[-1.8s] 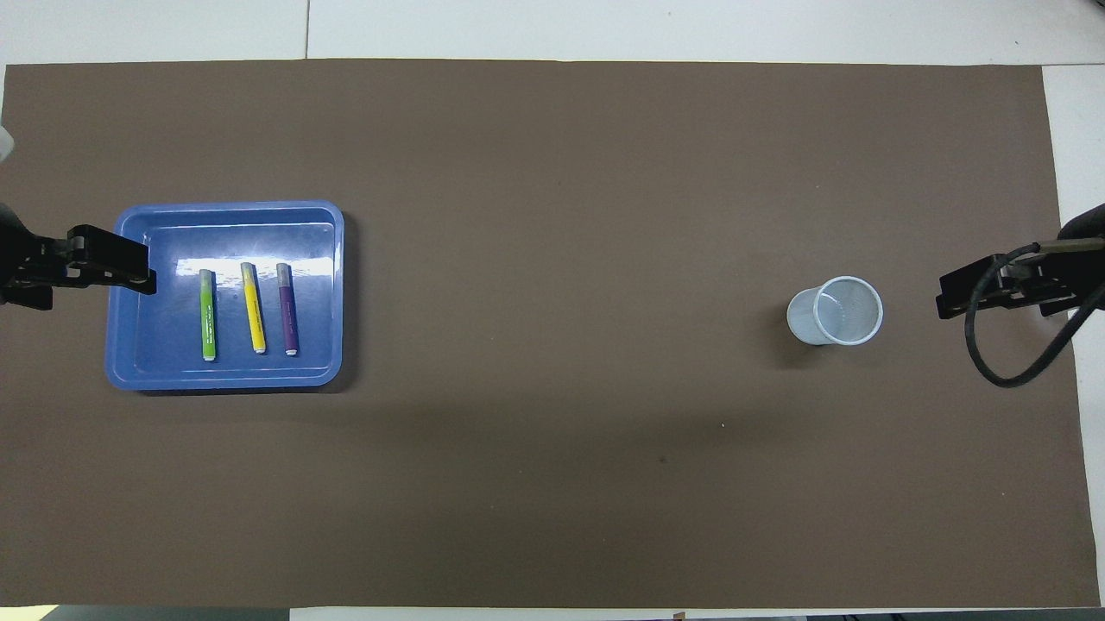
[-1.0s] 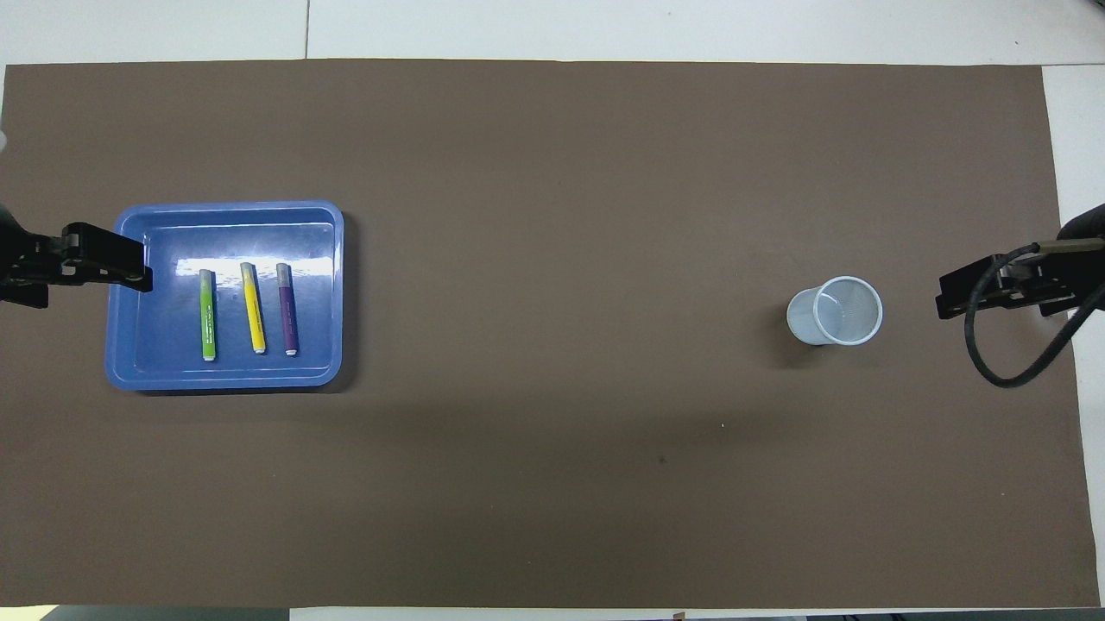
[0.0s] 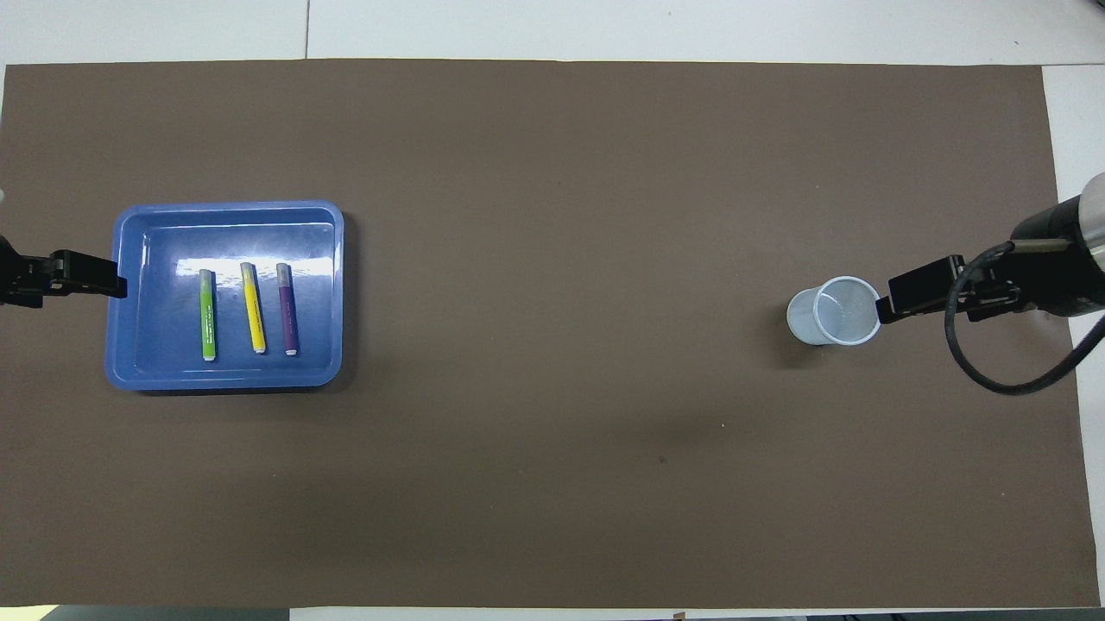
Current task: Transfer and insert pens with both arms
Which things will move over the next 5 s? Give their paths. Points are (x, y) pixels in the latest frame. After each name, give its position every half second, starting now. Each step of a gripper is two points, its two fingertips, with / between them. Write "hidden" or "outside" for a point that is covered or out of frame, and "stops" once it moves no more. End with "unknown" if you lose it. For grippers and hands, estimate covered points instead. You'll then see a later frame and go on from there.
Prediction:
green pen: (207, 316) (207, 316) (207, 316) (207, 316) (204, 316) (201, 316) (198, 307) (242, 295) (377, 308) (440, 336) (459, 355)
robot's left gripper: (117, 287)/(37, 297) (184, 299)/(123, 300) (208, 307)/(156, 307) (221, 303)/(178, 305) (213, 302)/(186, 304) (205, 301)/(195, 301) (203, 295)/(193, 296) (234, 267)/(223, 275) (371, 294)/(364, 307) (443, 325)/(439, 338) (448, 342)/(445, 356)
robot's right gripper: (964, 310)/(881, 312) (837, 337)/(768, 338) (746, 362)/(689, 351) (702, 376)/(651, 359) (688, 376)/(638, 358) (688, 379)/(638, 355) (683, 383)/(633, 357) (676, 382)/(628, 353) (601, 374)/(555, 337) (524, 392)/(475, 360) (513, 385)/(474, 360)

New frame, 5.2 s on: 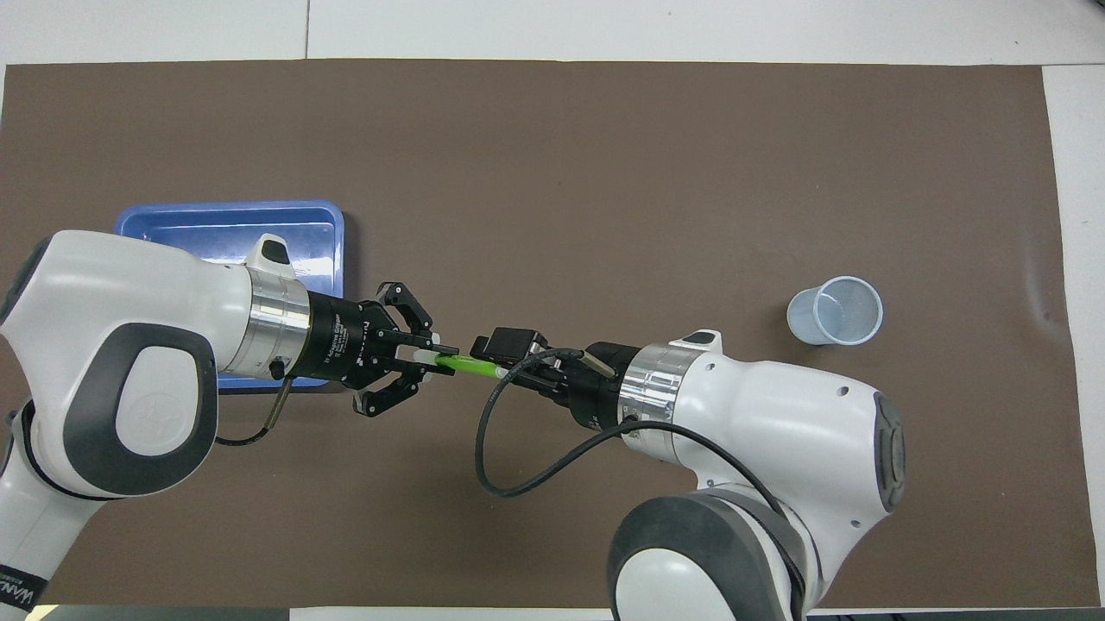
green pen: (459, 362) (459, 359) (459, 355) (459, 352) (459, 352) (459, 350) (459, 350) (459, 349) (469, 348) (535, 343) (739, 310)
robot's left gripper: (451, 351)/(448, 365) (451, 346)/(449, 360) (451, 343)/(449, 358) (451, 340)/(449, 355) (451, 340)/(449, 354) (452, 338)/(450, 353) (452, 338)/(451, 353) (452, 338)/(451, 352) (454, 331)/(451, 351) (444, 290)/(437, 374) (394, 279)/(384, 359)
robot's right gripper: (512, 372)/(476, 347) (504, 371)/(473, 351) (497, 374)/(470, 357) (481, 372)/(474, 367) (481, 371)/(475, 367) (481, 369)/(476, 365) (510, 361)/(477, 339) (493, 356)/(482, 349) (494, 354)/(484, 347) (556, 343)/(545, 338) (785, 294)/(771, 296)

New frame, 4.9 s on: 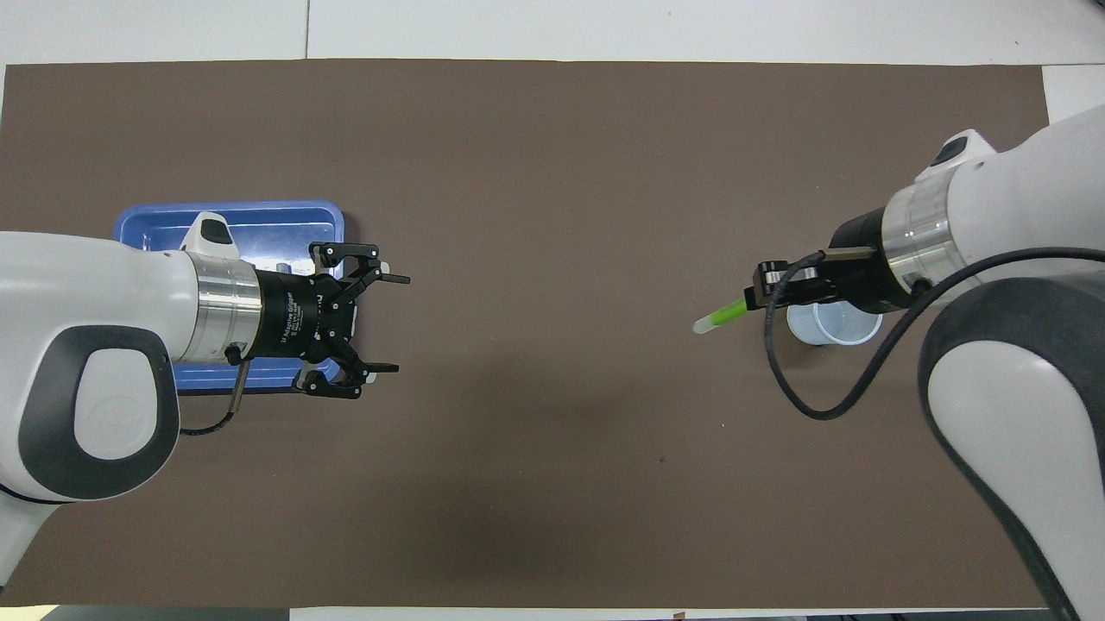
green pen: (730, 312) (817, 289) (835, 297) (837, 307) (843, 309) hidden hidden (846, 309) stops
yellow pen: hidden (254, 309) (254, 309) (254, 309) (254, 309) (254, 309) (254, 309) (254, 309) (250, 309) (245, 308) (224, 304)
robot's left gripper: (402, 280)/(393, 361) (309, 270)/(286, 343) (221, 268)/(182, 324) (225, 278)/(169, 302) (275, 276)/(217, 288) (266, 276)/(208, 287) (263, 288)/(220, 295) (259, 292)/(227, 297) (256, 297)/(236, 301) (250, 298)/(240, 300) (225, 290)/(215, 293)
robot's right gripper: (763, 298)/(749, 299) (846, 270)/(832, 276) (872, 273)/(860, 281) (875, 286)/(847, 305) (860, 286)/(801, 319) (737, 313)/(682, 299) (640, 317)/(588, 278) (522, 339)/(475, 282) (491, 358)/(445, 299) (482, 364)/(435, 305) (476, 371)/(426, 314)

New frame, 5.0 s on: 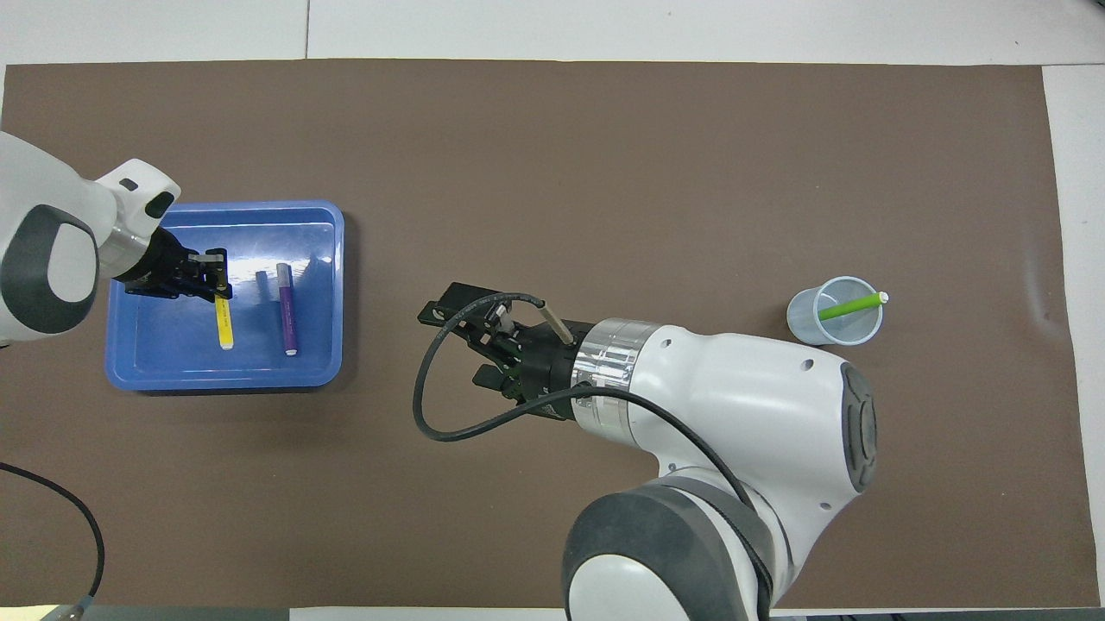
yellow pen: (223, 304) (246, 311) (315, 333) (366, 375) (370, 379) (371, 379) (375, 376) (609, 354) (816, 329) hidden hidden
robot's left gripper: (224, 290)/(214, 292) (245, 295)/(237, 305) (308, 321)/(303, 335) (364, 367)/(360, 382) (379, 370)/(375, 385) (377, 367)/(374, 382) (378, 358)/(373, 385) (350, 323)/(330, 406) (284, 290)/(247, 357) (281, 288)/(220, 317) (306, 283)/(247, 291)
robot's right gripper: (475, 371)/(426, 314) (463, 370)/(413, 315) (462, 371)/(412, 315) (447, 374)/(396, 322) (420, 391)/(374, 355) (406, 379)/(389, 367) (409, 379)/(397, 370) (615, 344)/(600, 341) (854, 305)/(840, 313) (861, 291)/(850, 302) (857, 300)/(843, 314)

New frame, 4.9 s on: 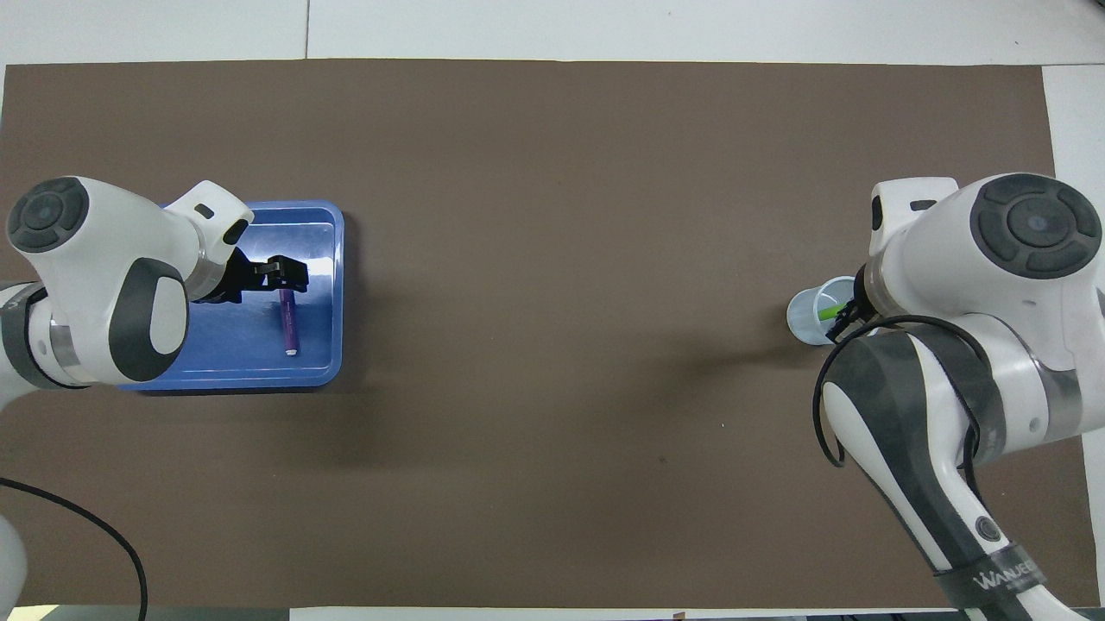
purple pen: (287, 310) (287, 310) (287, 310) (285, 310) (273, 305) (275, 301) (331, 303) (408, 350) (430, 367) stops
robot's left gripper: (301, 283)/(241, 293) (310, 279)/(254, 286) (307, 281)/(265, 285) (289, 281)/(278, 282) (278, 276)/(267, 277) (266, 266)/(255, 272) (316, 278)/(309, 291) (392, 339)/(387, 354) (414, 359)/(411, 374) stops
robot's right gripper: (855, 302)/(845, 313) (877, 281)/(832, 327) (826, 288)/(767, 326) (758, 325)/(694, 326) (704, 349)/(647, 316) (634, 342)/(583, 298) (540, 354)/(489, 303) (472, 378)/(416, 331) (466, 356)/(423, 323) (464, 356)/(422, 325) (449, 375)/(410, 349)

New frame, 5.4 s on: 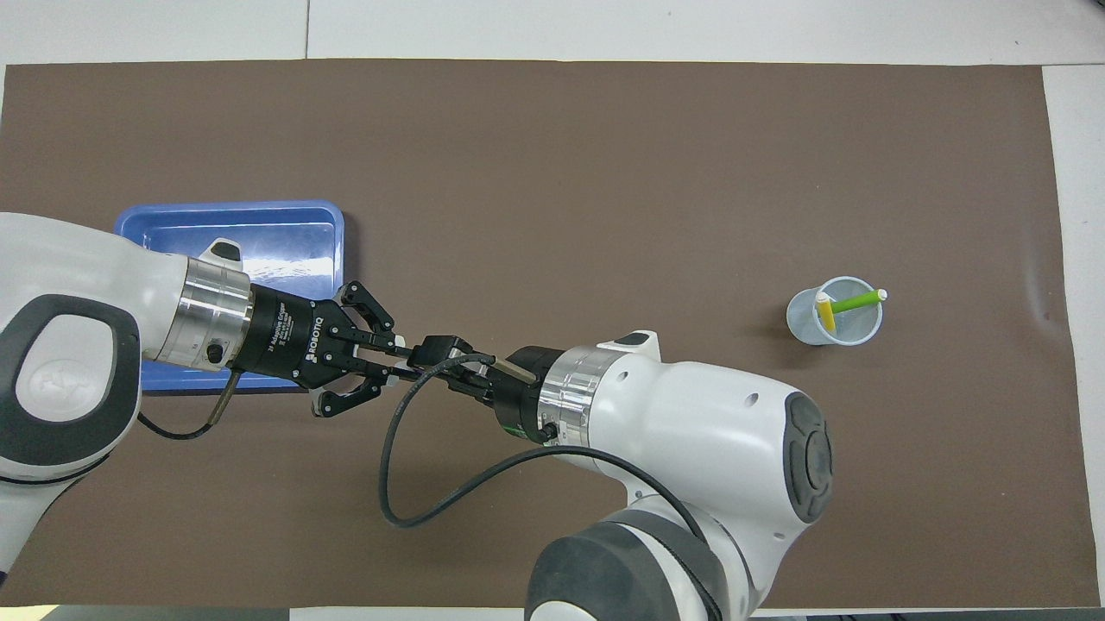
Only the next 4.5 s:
purple pen: (430, 364) (430, 366) (429, 364) (428, 362) (516, 352) (798, 342) (829, 332) (846, 323) (839, 321) (836, 321)
robot's left gripper: (419, 357)/(416, 372) (419, 357)/(416, 372) (419, 357)/(416, 371) (417, 351)/(413, 372) (408, 317)/(394, 400) (356, 298)/(335, 377) (288, 276)/(228, 332) (142, 270)/(50, 294) (120, 283)/(21, 292) (125, 275)/(27, 283)
robot's right gripper: (452, 378)/(414, 356) (462, 361)/(430, 342) (456, 364)/(428, 348) (450, 360)/(438, 353) (536, 345)/(522, 339) (812, 323)/(798, 327) (868, 287)/(857, 298) (860, 294)/(850, 304) (897, 276)/(851, 319) (965, 288)/(879, 320)

